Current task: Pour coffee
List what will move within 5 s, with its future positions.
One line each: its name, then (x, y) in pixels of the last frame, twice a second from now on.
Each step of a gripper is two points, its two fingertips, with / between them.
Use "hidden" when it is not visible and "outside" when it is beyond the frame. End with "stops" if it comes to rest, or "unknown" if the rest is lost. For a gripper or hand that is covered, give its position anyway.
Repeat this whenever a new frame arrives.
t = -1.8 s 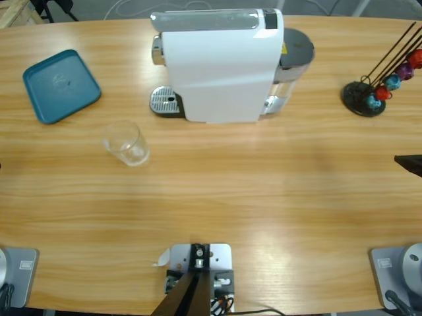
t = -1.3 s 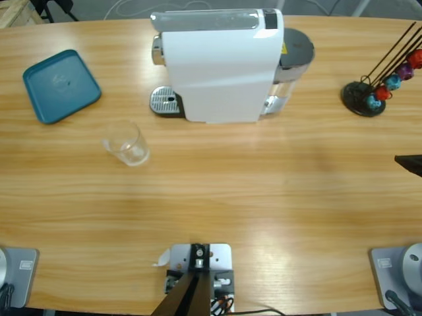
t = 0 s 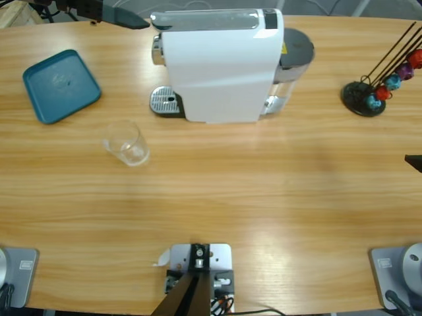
red coffee capsule: (416, 59) (416, 59) (416, 59) (416, 59) (416, 59) (416, 59) (417, 59) (418, 59) hidden (269, 11) (168, 7)
silver coffee machine lever: (204, 20) (205, 20) (223, 7) (252, 5) stops
robot's left gripper: (137, 8)/(139, 1) (140, 10)/(140, 10) outside outside (45, 69)/(70, 116) (46, 61)/(77, 103) (47, 62)/(78, 104) (57, 75)/(85, 117) (61, 85)/(90, 126) (29, 74)/(59, 120) (30, 80)/(60, 125)
robot's right gripper: outside outside outside outside (420, 75)/outside (417, 65)/outside outside outside outside outside outside

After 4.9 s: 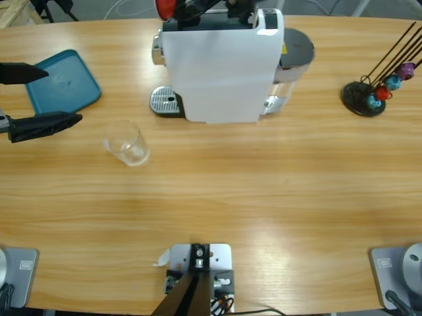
red coffee capsule: (167, 7) (175, 10) (183, 14) (185, 13) (186, 13) hidden hidden hidden hidden hidden hidden
silver coffee machine lever: (252, 5) (252, 5) (252, 5) (252, 5) (252, 5) (252, 5) (252, 5) (253, 5) (251, 5) (247, 5) (234, 7)
robot's left gripper: (29, 77)/(59, 122) (32, 82)/(62, 125) (31, 82)/(61, 125) (34, 83)/(64, 126) (34, 83)/(64, 126) (34, 83)/(64, 126) (32, 82)/(62, 125) (12, 81)/(42, 124) outside/(27, 128) outside/(22, 131) outside/(26, 141)
robot's right gripper: outside outside (199, 5)/(199, 5) (201, 5)/(201, 5) (202, 8)/(202, 7) (198, 18)/outside outside outside outside outside outside

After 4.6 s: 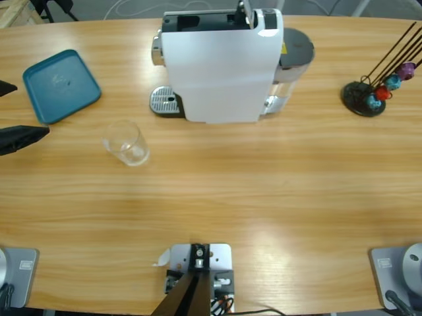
clear glass cup: (127, 144) (127, 144) (127, 144) (127, 144) (127, 144) (127, 144) (127, 144) (127, 144) (127, 144) (125, 141) (113, 129)
silver coffee machine lever: (246, 5) (230, 8) (215, 10) (202, 13) (203, 17) (204, 20) stops
robot's left gripper: outside/(23, 136) outside/(26, 141) outside/(26, 140) outside/(26, 140) outside/(26, 140) outside/(26, 140) (9, 127)/(37, 160) (52, 139)/(79, 172) (94, 123)/(122, 152) (114, 133)/(129, 147) (119, 136)/(119, 136)
robot's right gripper: outside outside outside (177, 3)/(177, 3) (180, 8)/(180, 8) (153, 24)/(205, 14) outside (343, 145)/(384, 99) (350, 152)/(391, 107) (343, 152)/(384, 107) (343, 152)/(383, 108)

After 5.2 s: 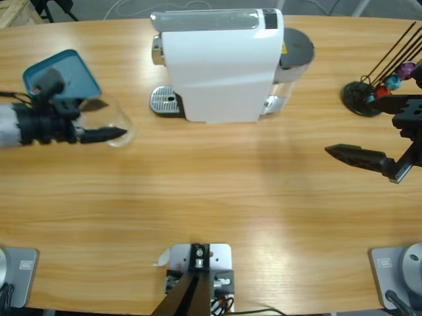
clear glass cup: (106, 121) (102, 81) (127, 84) (148, 82) (154, 85) (158, 86) stops
robot's left gripper: (106, 121)/(106, 121) (101, 78)/(101, 78) (129, 81)/(129, 81) (148, 78)/(148, 78) (157, 78)/(157, 78) (156, 64)/(161, 96) (149, 67)/(154, 99) (98, 66)/(113, 101) (48, 83)/(74, 114) (58, 82)/(84, 112) (59, 82)/(85, 111)
robot's right gripper: (343, 151)/(383, 107) (352, 149)/(393, 104) (351, 143)/(394, 98) (349, 143)/(392, 99) (346, 141)/(389, 97) (344, 138)/(388, 95) (345, 139)/(388, 95) (350, 91)/(402, 48) outside outside outside

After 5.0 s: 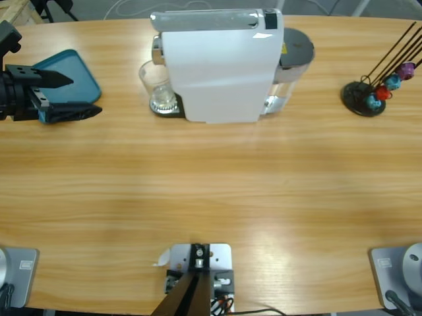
robot's left gripper: (59, 82)/(85, 111) (59, 83)/(85, 113) (59, 84)/(85, 114) (59, 84)/(85, 114) (61, 85)/(86, 114) (61, 83)/(86, 113) (55, 84)/(80, 117) (39, 95)/(63, 134) (47, 100)/(71, 139) stops
robot's right gripper: outside outside outside outside outside outside outside (408, 97)/outside outside outside (421, 148)/outside

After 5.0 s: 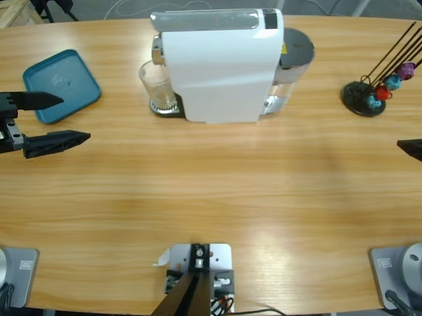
robot's left gripper: (46, 103)/(70, 140) (46, 103)/(70, 140) (46, 103)/(70, 140) (46, 104)/(70, 141) (47, 104)/(70, 141) (47, 104)/(70, 141) (47, 104)/(70, 141) (47, 104)/(70, 141) (47, 102)/(70, 140) (41, 92)/(66, 130) (62, 68)/(80, 103)
robot's right gripper: (421, 148)/outside (411, 152)/outside (403, 151)/outside (399, 151)/outside stops

